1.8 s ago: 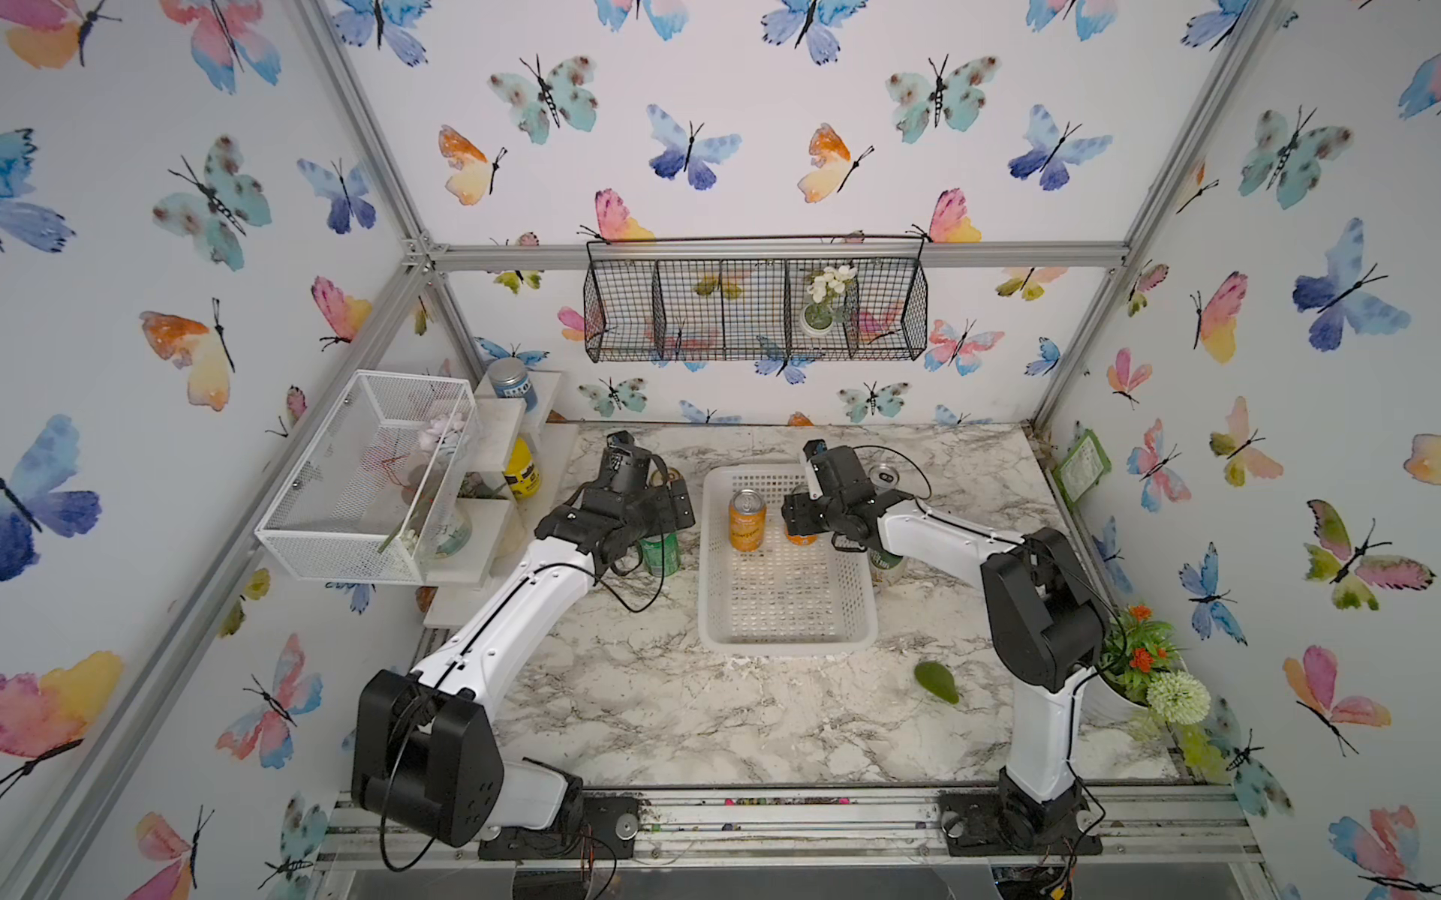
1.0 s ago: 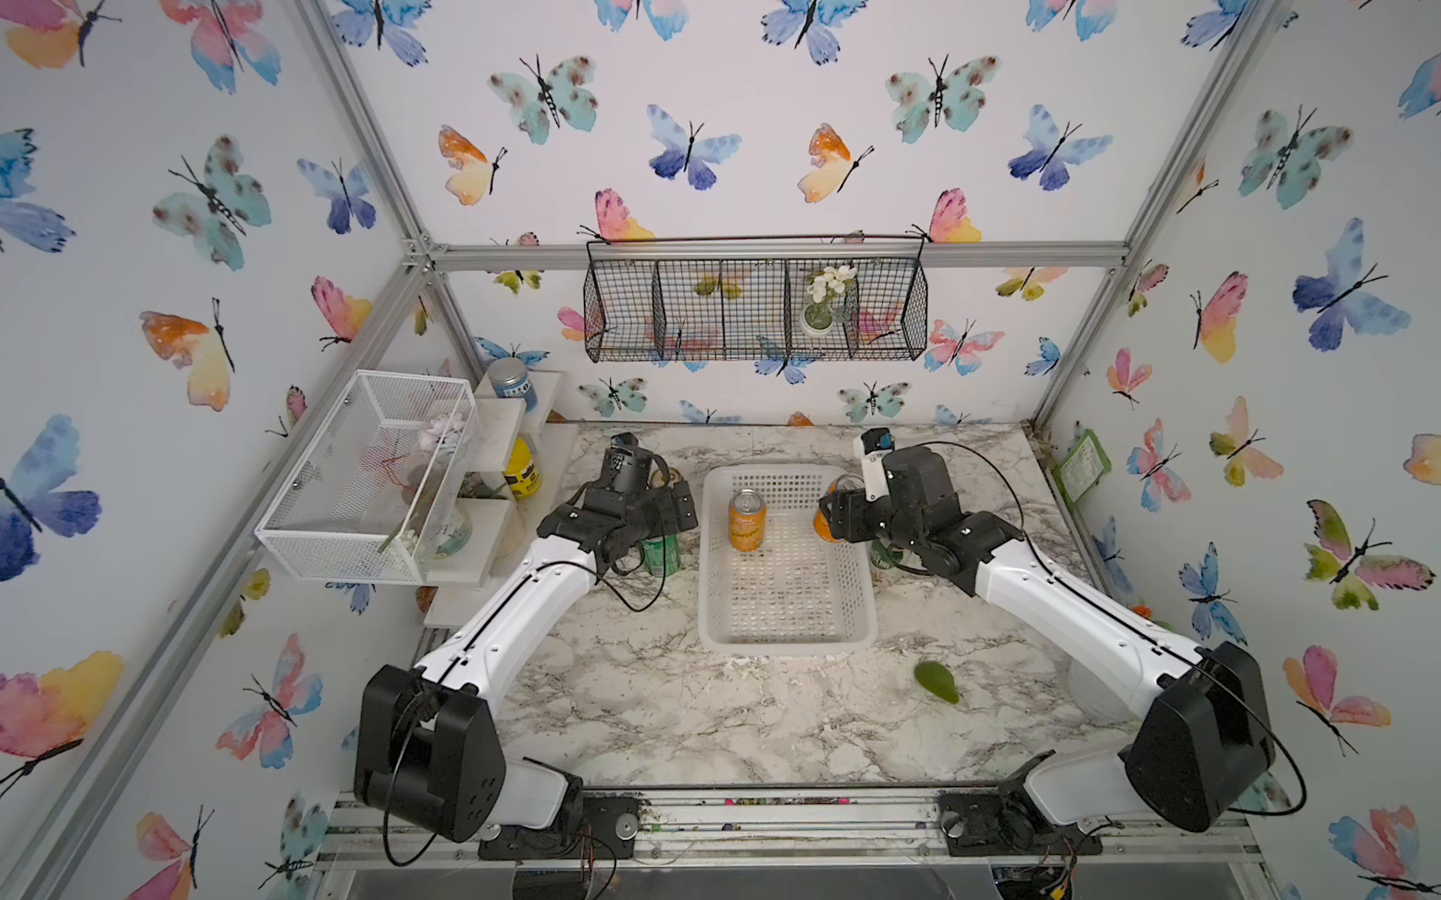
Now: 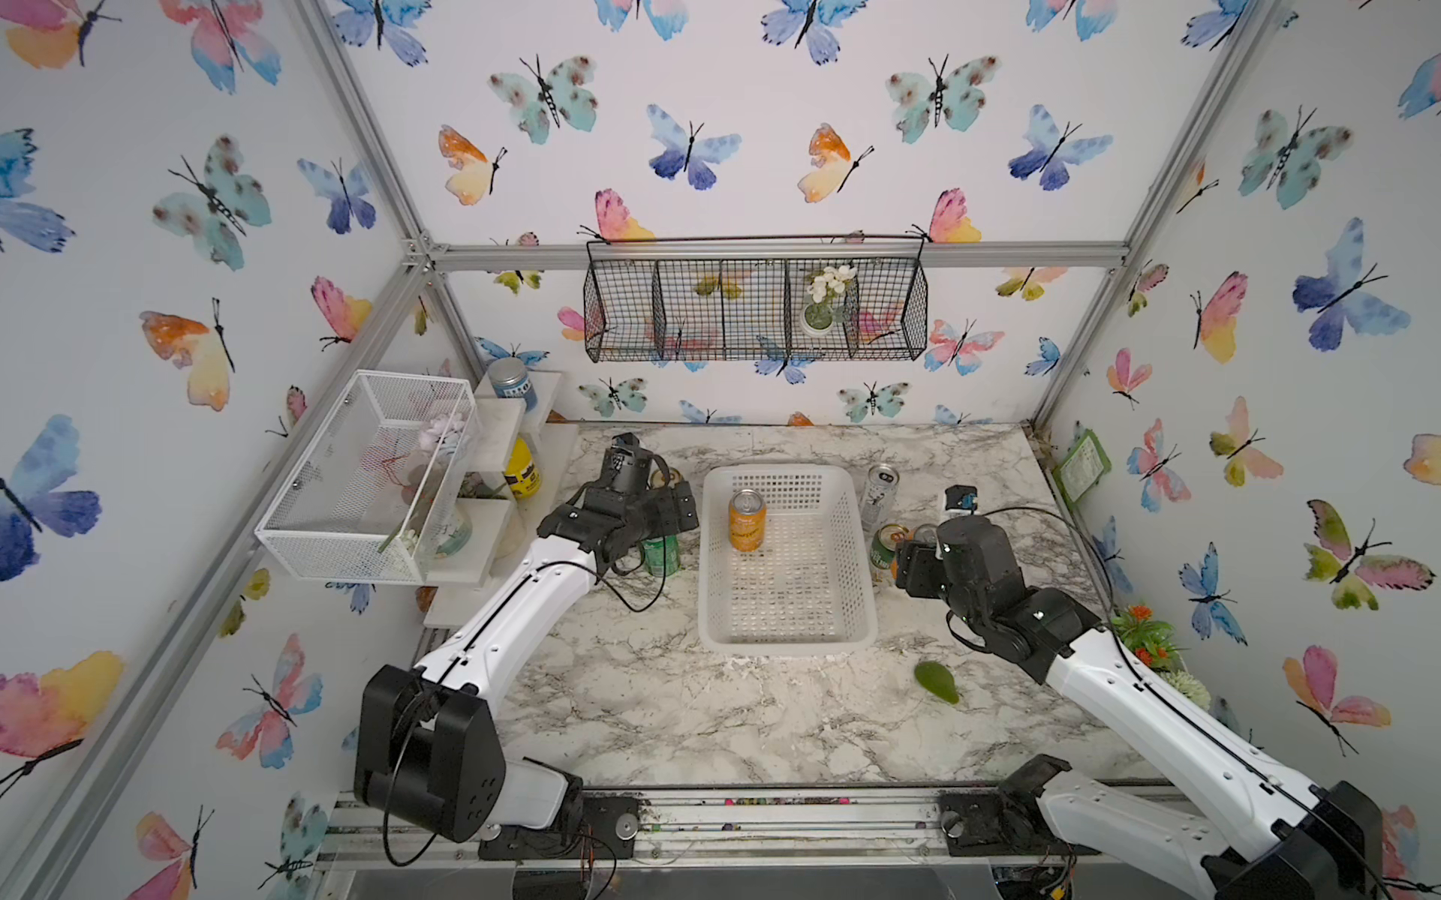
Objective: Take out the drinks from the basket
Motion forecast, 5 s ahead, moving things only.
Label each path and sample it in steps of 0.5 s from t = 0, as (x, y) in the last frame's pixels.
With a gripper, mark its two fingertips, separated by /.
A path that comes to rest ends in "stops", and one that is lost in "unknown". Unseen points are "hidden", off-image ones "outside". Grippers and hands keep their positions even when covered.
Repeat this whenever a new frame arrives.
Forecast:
orange Fanta can: (905, 569) (900, 596) (897, 608) stops
yellow-orange soda can: (745, 520) (745, 520) (745, 520) (745, 520) (745, 520) (745, 520) (745, 520) (745, 520) (745, 520) (743, 516) (726, 484)
left gripper: (639, 508)/(689, 515) (639, 508)/(689, 515) (639, 508)/(689, 515) (639, 511)/(690, 517) (641, 515)/(693, 521) (675, 511)/(726, 516) (708, 510)/(758, 514) (723, 514)/(772, 516) (727, 517)/(768, 520) (725, 513)/(763, 516) (704, 481)/(744, 486)
right gripper: (903, 585)/(901, 551) (889, 614)/(887, 580) (883, 625)/(881, 591) (879, 624)/(878, 587) (877, 618)/(877, 576) (875, 584)/(875, 542) (874, 563)/(875, 520) stops

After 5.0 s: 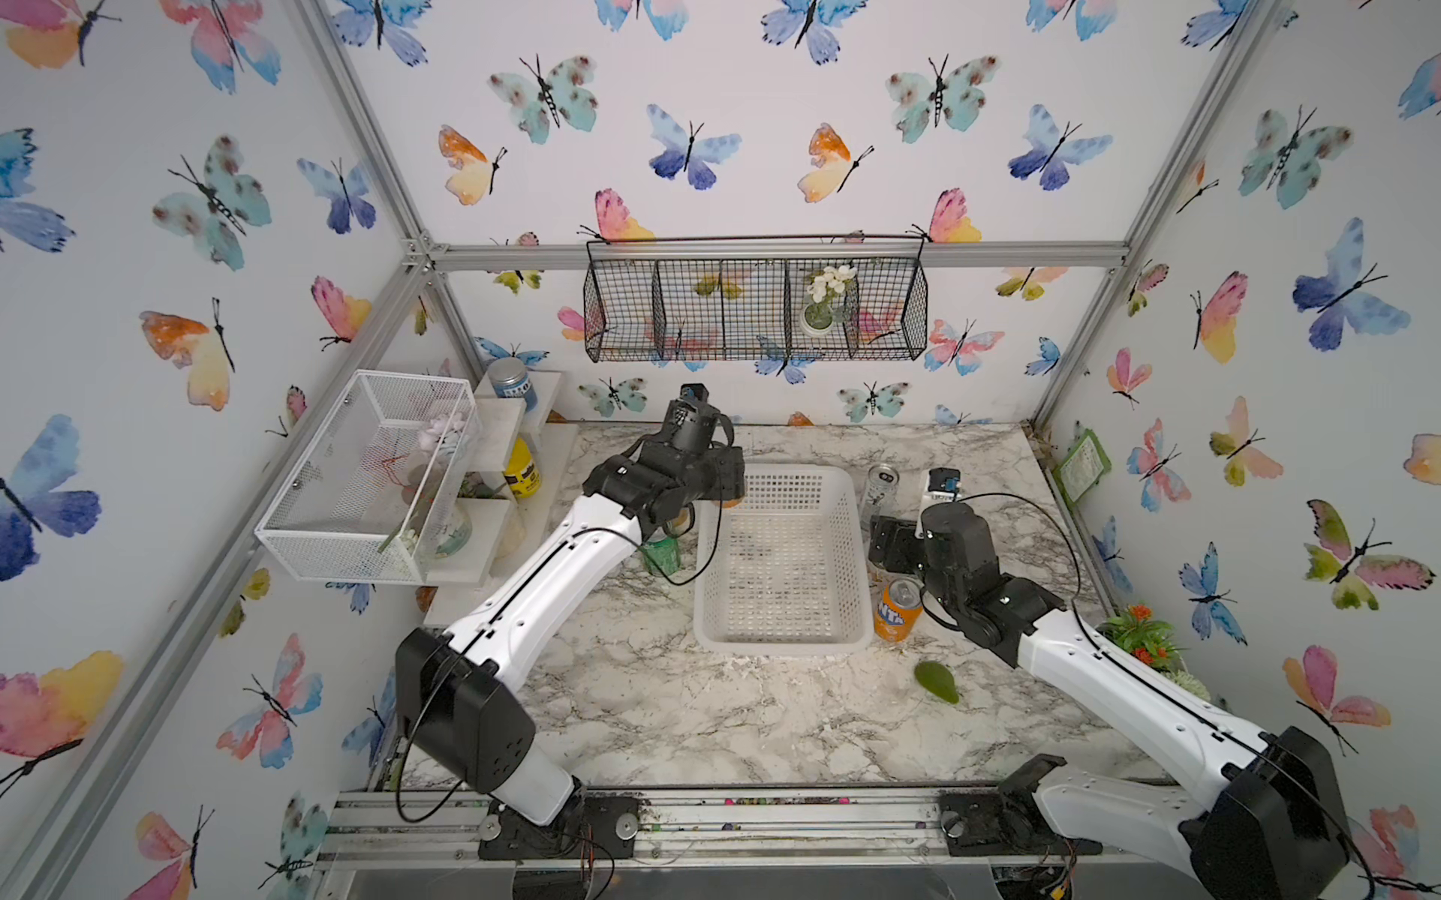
yellow-orange soda can: (725, 481) hidden (648, 578) (657, 597) stops
left gripper: (702, 479)/(743, 484) (630, 535)/(673, 540) (628, 574)/(671, 578) (637, 593)/(679, 593) (641, 598)/(684, 598) (638, 598)/(693, 594) (639, 588)/(696, 584) (600, 535)/(649, 524) (578, 522)/(626, 510) (545, 545)/(612, 533) (526, 558)/(602, 545)

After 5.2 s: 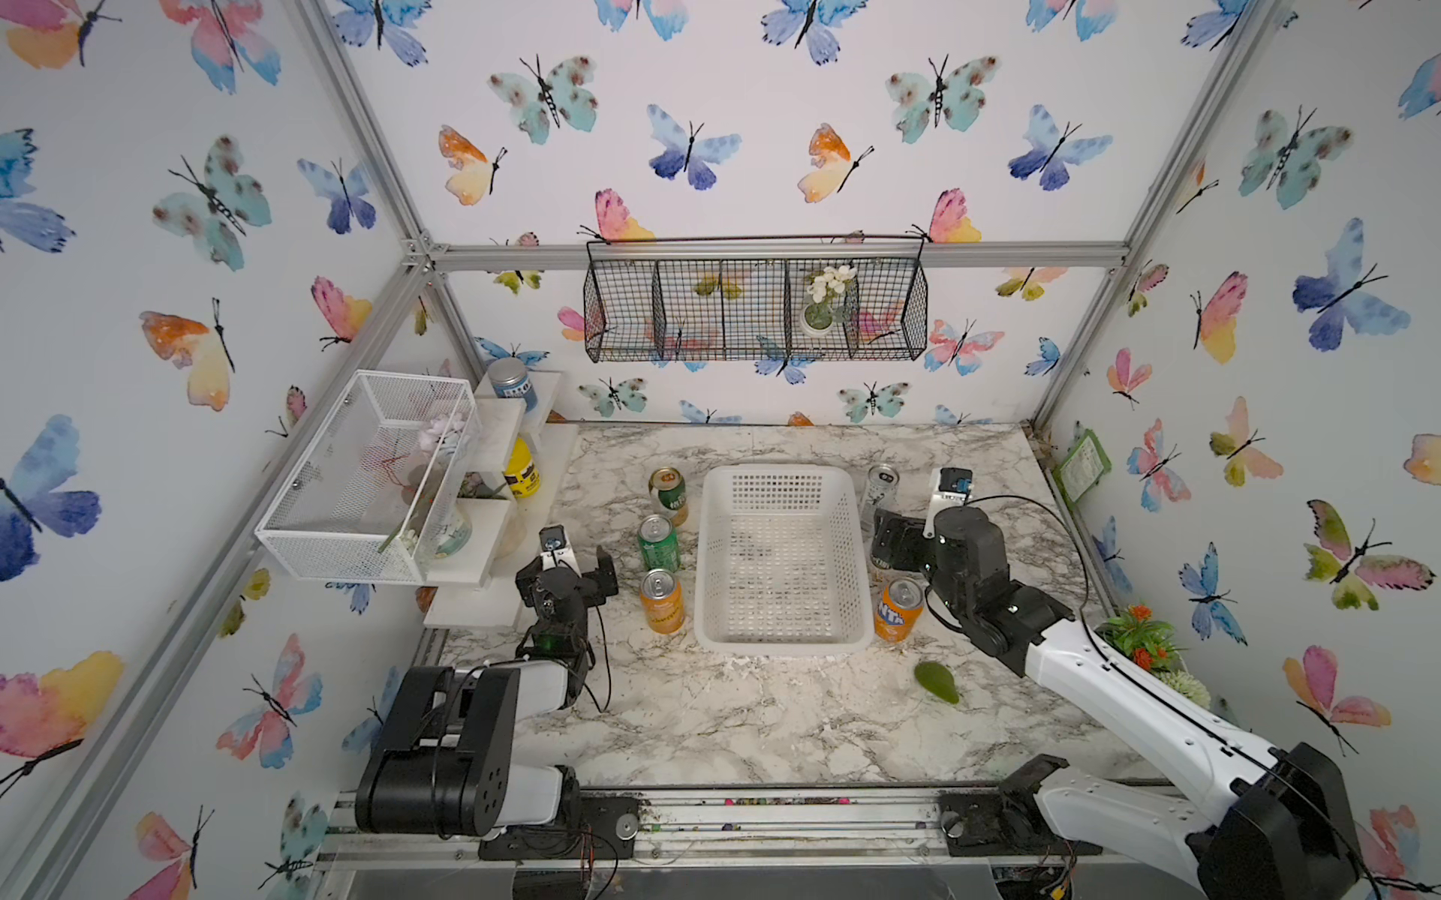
right gripper: (874, 556)/(878, 513) (879, 550)/(889, 506) (905, 533)/(923, 495) (935, 524)/(951, 484) (944, 523)/(963, 486) (944, 556)/(961, 517) (946, 558)/(997, 550) (948, 543)/(1022, 559) stops

